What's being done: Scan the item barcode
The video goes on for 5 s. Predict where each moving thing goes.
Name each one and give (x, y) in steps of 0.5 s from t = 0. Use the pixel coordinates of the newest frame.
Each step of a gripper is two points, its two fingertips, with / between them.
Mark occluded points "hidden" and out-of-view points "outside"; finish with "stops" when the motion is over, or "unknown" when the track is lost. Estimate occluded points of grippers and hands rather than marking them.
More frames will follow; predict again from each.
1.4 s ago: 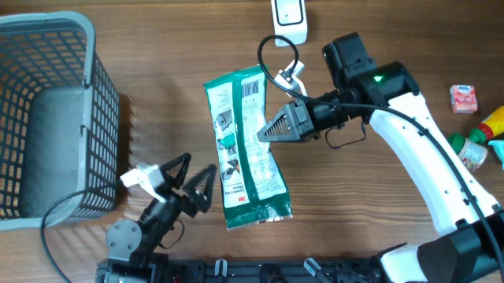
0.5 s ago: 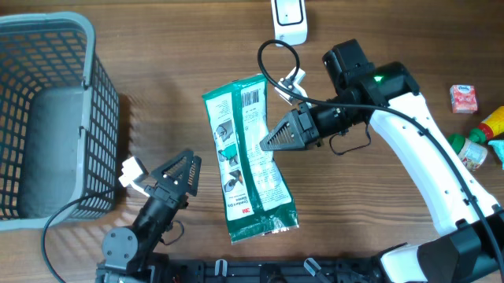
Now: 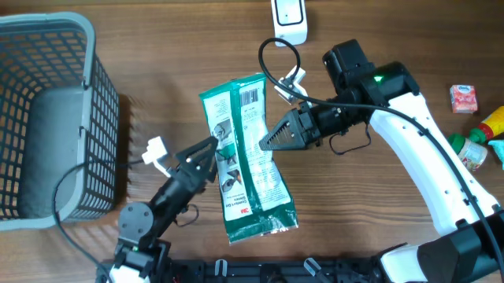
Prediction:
green 3M glove packet: (248, 159) (248, 155) (247, 151) (247, 149) (246, 149) (246, 148) (277, 139) (300, 122) (321, 102) (343, 82) hidden
robot's left gripper: (220, 145)/(216, 139) (244, 142)/(241, 140) (246, 144)/(246, 144) (246, 144)/(245, 144) (243, 141)/(243, 141) (243, 141)/(243, 141) (244, 151)/(245, 140) (236, 163)/(242, 144) (234, 167)/(240, 146) (223, 195)/(235, 169) (223, 196)/(235, 169)
robot's right gripper: (262, 146)/(262, 146) (261, 141)/(261, 141) (267, 126)/(289, 128) (265, 122)/(274, 123) (251, 131)/(255, 133) (245, 127)/(245, 127) (268, 118)/(268, 118) (301, 161)/(301, 161) (313, 145)/(314, 144) (337, 69)/(338, 69) (337, 25)/(338, 25)

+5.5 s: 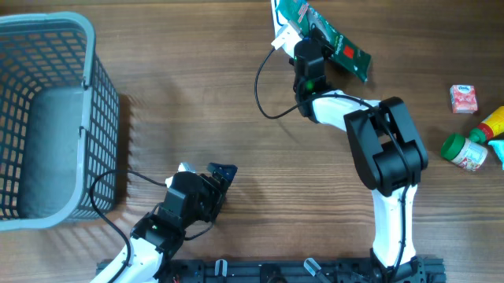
green 3M glove packet: (324, 33) (343, 26) (433, 49) (441, 82) stops
robot's right gripper: (315, 30)/(315, 30) (332, 12)/(333, 12) (440, 33)/(441, 33) (444, 31)/(490, 31) (375, 51)/(419, 63) (367, 74)/(406, 89) (394, 112)/(448, 105) (395, 136)/(448, 125) (389, 137)/(438, 132) (377, 139)/(418, 142) (376, 141)/(413, 146)

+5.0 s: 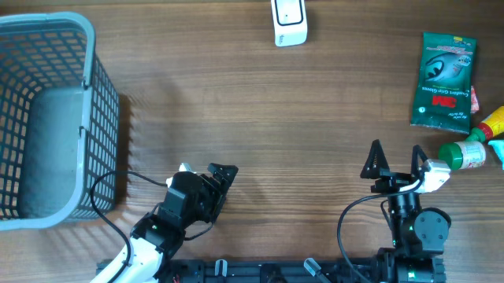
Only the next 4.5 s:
robot's left gripper: (224, 197)/(236, 170) (224, 197)/(236, 170) (222, 197)/(233, 169) (201, 139)/(230, 143) (161, 140)/(198, 143) (146, 142)/(185, 145) (152, 148)/(193, 155) (134, 150)/(175, 150) (129, 151)/(170, 149) (129, 151)/(170, 149)

